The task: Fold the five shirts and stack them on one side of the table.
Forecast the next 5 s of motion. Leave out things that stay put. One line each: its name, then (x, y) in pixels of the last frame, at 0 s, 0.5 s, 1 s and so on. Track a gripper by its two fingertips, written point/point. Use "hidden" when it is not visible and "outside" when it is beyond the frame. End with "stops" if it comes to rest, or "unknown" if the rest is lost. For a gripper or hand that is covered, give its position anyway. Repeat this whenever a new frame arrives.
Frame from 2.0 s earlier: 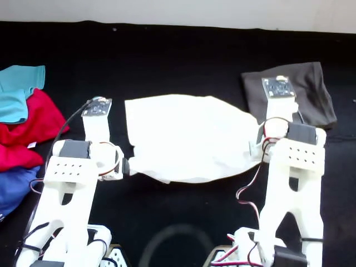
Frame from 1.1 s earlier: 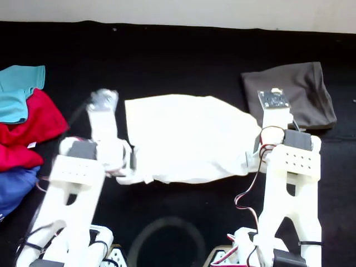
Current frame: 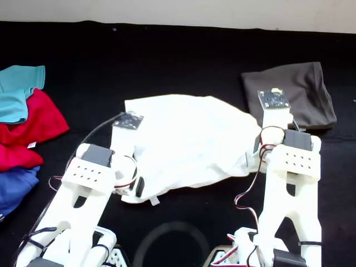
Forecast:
white printed T-shirt: (186, 143) (186, 142) (186, 143) (186, 143) (186, 143) (187, 143) (186, 138) (184, 128) (181, 118) (193, 122) (209, 129)
left gripper: (122, 184)/(144, 189) (120, 186)/(145, 186) (130, 190)/(149, 194) (136, 192)/(147, 195) (138, 195)/(145, 197) (140, 196)/(145, 198) (127, 174)/(132, 176) (103, 137)/(109, 139) (78, 100)/(86, 101) (70, 97)/(78, 99) (66, 102)/(75, 106)
right gripper: (252, 159)/(258, 160) (252, 159)/(258, 160) (252, 159)/(258, 160) (252, 159)/(258, 160) (252, 159)/(258, 160) (254, 156)/(260, 157) (265, 137)/(272, 137) (281, 108)/(289, 106) (298, 78)/(307, 74) (321, 70)/(331, 66) (345, 66)/(355, 64)

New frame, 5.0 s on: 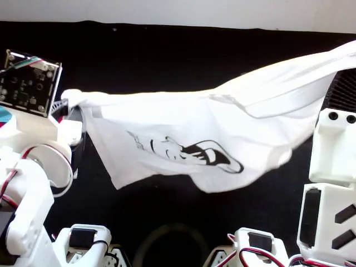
white printed T-shirt: (209, 129) (203, 160) (194, 152) (185, 117) (179, 106) (183, 118) (180, 135) (173, 149) (175, 152) stops
left gripper: (66, 102)/(75, 106) (45, 124)/(56, 128) (47, 117)/(57, 120) (64, 92)/(71, 92) (78, 81)/(85, 81) (78, 100)/(84, 101) (84, 135)/(90, 136) (97, 162)/(102, 163) (99, 166)/(105, 167) stops
right gripper: (345, 66)/(355, 64) (346, 138)/(355, 137) (330, 120)/(339, 119) (303, 42)/(313, 41) (276, 28)/(284, 27) (274, 53)/(283, 50) (261, 96)/(269, 94) (234, 152)/(241, 153) (233, 181)/(243, 186) (232, 192)/(246, 199) (228, 204)/(243, 208)

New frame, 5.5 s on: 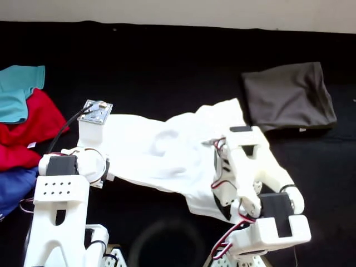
white printed T-shirt: (175, 155) (175, 155) (174, 150) (174, 148) (177, 143) (192, 127) (193, 133) (181, 150) stops
left gripper: (100, 166)/(106, 167) (100, 165)/(106, 166) (100, 165)/(106, 166) (103, 166)/(108, 167) (99, 155)/(105, 156) (88, 133)/(94, 134) (104, 143)/(110, 144) (118, 170)/(128, 172) (114, 178)/(134, 179) (109, 175)/(140, 170) (109, 172)/(140, 166)
right gripper: (225, 216)/(240, 216) (228, 210)/(235, 212) (236, 184)/(242, 185) (240, 173)/(246, 174) (252, 141)/(259, 141) (282, 93)/(295, 89) (279, 91)/(292, 88) (263, 113)/(272, 111) stops

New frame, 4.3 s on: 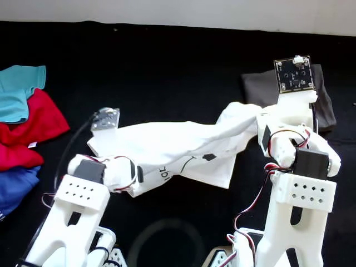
white printed T-shirt: (181, 150) (181, 150) (181, 150) (181, 150) (181, 150) (181, 149) (183, 144) (195, 127) (206, 120) (209, 126) (205, 138)
left gripper: (110, 176)/(140, 171) (109, 173)/(140, 168) (112, 170)/(141, 164) (123, 162)/(142, 157) (133, 152)/(140, 151) (132, 141)/(137, 140) (124, 129)/(130, 128) (106, 114)/(112, 115) (77, 120)/(85, 120) (59, 129)/(73, 129) (51, 130)/(68, 132)
right gripper: (264, 115)/(272, 113) (264, 115)/(272, 113) (264, 115)/(272, 113) (264, 115)/(272, 113) (264, 115)/(272, 113) (264, 115)/(272, 113) (270, 102)/(280, 100) (298, 78)/(315, 75) (320, 71)/(343, 66) (337, 68)/(353, 64) (345, 83)/(355, 81)

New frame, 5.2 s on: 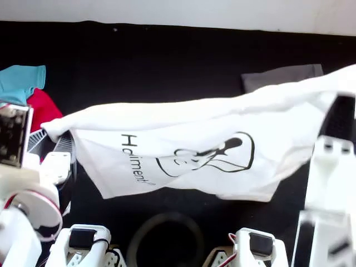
white printed T-shirt: (202, 144) (195, 137) (188, 130) (181, 125) (176, 125) (174, 129) (174, 136) (176, 142) (178, 145) stops
left gripper: (47, 130)/(65, 133) (62, 110)/(76, 112) (77, 89)/(87, 90) (90, 73)/(96, 74) (92, 75)/(98, 75) (94, 89)/(100, 90) (93, 110)/(98, 112) (91, 129)/(96, 131) (93, 149)/(98, 152) (94, 160)/(101, 163) (89, 155)/(104, 163)
right gripper: (345, 95)/(355, 92) (316, 76)/(326, 74) (287, 58)/(296, 57) (259, 46)/(268, 45) (238, 58)/(245, 56) (225, 79)/(231, 77) (225, 96)/(231, 95) (232, 113)/(238, 112) (244, 162)/(250, 162) (239, 177)/(248, 177) (234, 176)/(251, 176)

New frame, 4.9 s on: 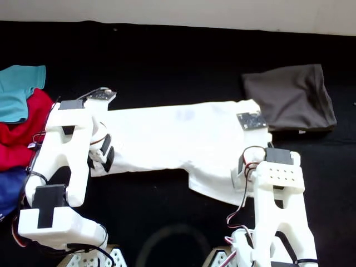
white printed T-shirt: (178, 145) (178, 145) (178, 145) (169, 139) (168, 138) stops
left gripper: (91, 162)/(107, 170) (80, 130)/(94, 134) (98, 126)/(110, 129) (90, 117)/(99, 120) (79, 120)/(89, 123) (69, 122)/(80, 125) (75, 150)/(84, 153) (77, 152)/(84, 154) stops
right gripper: (235, 181)/(252, 181) (231, 159)/(249, 158) (217, 128)/(234, 125) (217, 108)/(230, 106) (215, 103)/(230, 102) (214, 99)/(229, 97) (199, 108)/(214, 104) (185, 140)/(200, 133) (178, 175)/(191, 166) (177, 172)/(190, 164) (177, 170)/(189, 162)

